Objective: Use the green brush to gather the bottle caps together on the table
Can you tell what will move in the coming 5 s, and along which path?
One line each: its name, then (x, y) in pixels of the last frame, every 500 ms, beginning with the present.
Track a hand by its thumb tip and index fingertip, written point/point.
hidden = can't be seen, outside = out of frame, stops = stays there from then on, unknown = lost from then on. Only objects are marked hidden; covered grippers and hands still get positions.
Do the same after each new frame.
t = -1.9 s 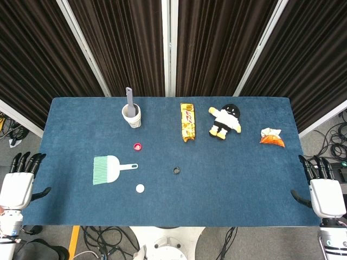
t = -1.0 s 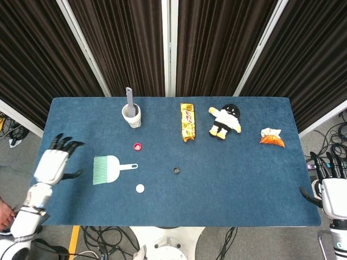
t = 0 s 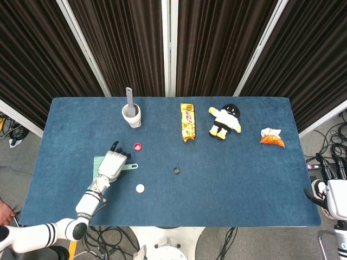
green brush: (112, 169) (112, 169) (112, 169) (113, 168) (116, 161) (129, 153) (140, 149) (151, 155) (162, 158) (167, 156) (169, 161)
left robot hand: (124, 171)/(130, 157) (124, 170)/(131, 159) (124, 170)/(131, 160) (125, 171)/(130, 160) (125, 162)/(129, 154) (137, 152)/(141, 144) (150, 147)/(153, 138) (160, 154)/(164, 144) (171, 157)/(175, 147) (177, 153)/(180, 143) (180, 159)/(183, 149)
right robot hand: (305, 190)/(317, 154) (306, 189)/(318, 154) (307, 189)/(320, 154) (308, 191)/(322, 156) (310, 192)/(325, 156) (312, 192)/(327, 156) (313, 193)/(328, 156) (313, 193)/(329, 157) (315, 194)/(331, 158) stops

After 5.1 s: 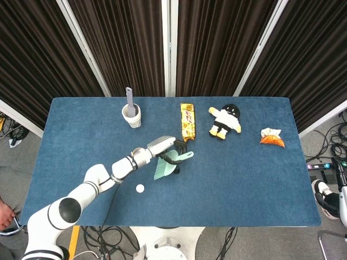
green brush: (169, 164) (177, 173) (155, 163) (142, 173) (146, 182) (151, 181) (164, 173) (153, 175) (161, 175) (175, 172) (152, 163)
white bottle cap: (140, 188) (140, 188) (140, 188) (140, 188) hidden hidden hidden hidden hidden hidden (168, 177)
left robot hand: (181, 161)/(184, 152) (188, 172)/(191, 162) (164, 161)/(166, 151) (150, 172)/(151, 161) (155, 180)/(155, 170) (160, 179)/(159, 168) (172, 170)/(171, 160) (161, 171)/(160, 161) (169, 173)/(168, 162) (183, 169)/(183, 158) (161, 162)/(163, 152)
right robot hand: (316, 194)/(332, 158) (318, 195)/(336, 159) (307, 190)/(320, 154) (301, 184)/(311, 148) (302, 185)/(312, 148) (305, 186)/(316, 149) (305, 186)/(317, 149) (301, 184)/(312, 148) (304, 186)/(315, 149) (309, 187)/(322, 151) (306, 186)/(318, 150)

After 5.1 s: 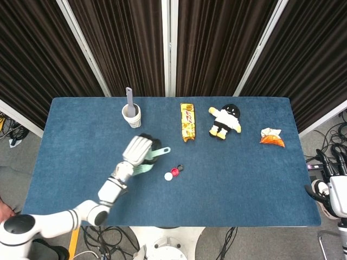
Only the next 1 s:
green brush: (145, 161) (131, 165) (131, 165)
left robot hand: (155, 160)/(157, 150) (138, 170)/(147, 150) (87, 169)/(86, 142)
right robot hand: (305, 186)/(317, 150) (304, 187)/(316, 151) (299, 190)/(309, 154)

